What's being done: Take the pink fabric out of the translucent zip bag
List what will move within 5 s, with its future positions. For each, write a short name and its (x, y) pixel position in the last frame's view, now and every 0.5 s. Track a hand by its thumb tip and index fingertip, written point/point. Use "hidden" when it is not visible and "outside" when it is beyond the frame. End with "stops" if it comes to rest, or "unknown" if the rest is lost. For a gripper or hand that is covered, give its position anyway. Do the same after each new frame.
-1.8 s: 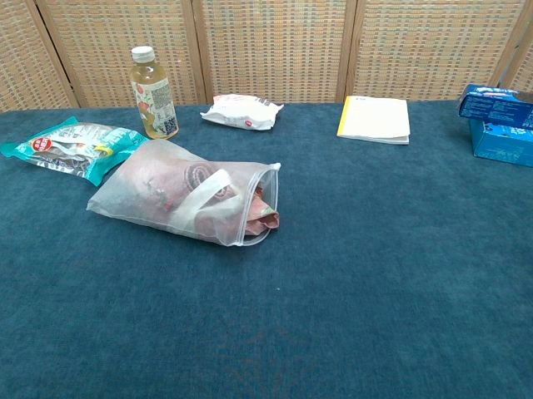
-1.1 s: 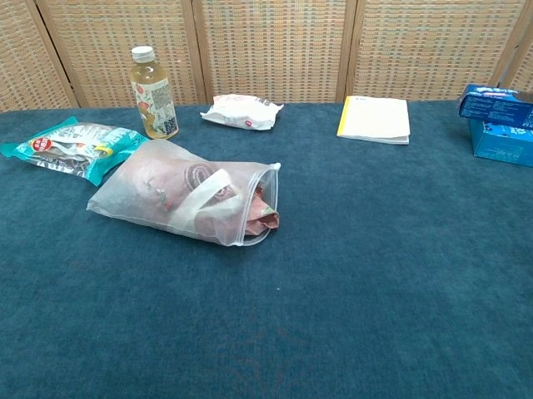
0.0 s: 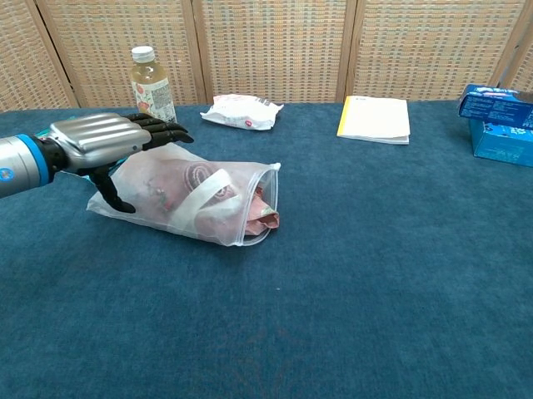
translucent zip bag: (187, 195) (178, 199) (184, 175) (226, 140) (285, 118) (322, 114) (334, 110) (342, 100) (346, 94) (346, 89) (341, 96)
pink floral fabric: (205, 197) (195, 200) (202, 174) (243, 136) (301, 113) (337, 109) (350, 105) (356, 96) (359, 91) (359, 86) (357, 91)
left robot hand: (133, 210)/(192, 140) (149, 218)/(189, 167) (164, 202)/(194, 148) (212, 176)/(226, 116) (273, 161)/(274, 100) (308, 159)/(306, 97) (321, 156)/(319, 94) (331, 148)/(328, 86) (336, 142)/(331, 80) (334, 138)/(329, 76) (320, 140)/(320, 74)
right robot hand: outside outside outside outside outside (450, 58)/(415, 12) (435, 69)/(405, 20) (401, 77)/(382, 24) (379, 83)/(371, 31) (381, 86)/(376, 39) (398, 79)/(389, 40)

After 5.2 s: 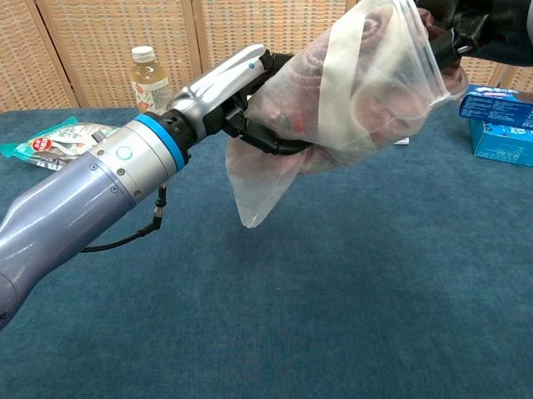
translucent zip bag: (338, 102) (285, 153) (312, 216) (318, 219) (320, 222) (321, 222) (316, 220) (273, 205) (133, 168) (53, 141) (58, 165)
pink floral fabric: (356, 95) (311, 153) (330, 212) (336, 215) (337, 218) (339, 218) (338, 215) (333, 199) (340, 166) (361, 180) (352, 208)
left robot hand: (311, 143)/(316, 74) (225, 168)/(250, 105) (180, 212)/(220, 137) (184, 214)/(239, 158) (233, 204)/(271, 183) (231, 208)/(252, 193) (224, 206)/(241, 192) (187, 186)/(200, 172) (82, 140)/(95, 128) outside outside
right robot hand: (404, 76)/(394, 39) (365, 150)/(356, 114) (367, 195)/(355, 163) (381, 200)/(366, 168) (385, 205)/(371, 172) (386, 204)/(371, 170) (386, 196)/(372, 164) (391, 173)/(380, 143) (442, 129)/(429, 103) (472, 128)/(456, 87) (489, 145)/(463, 42)

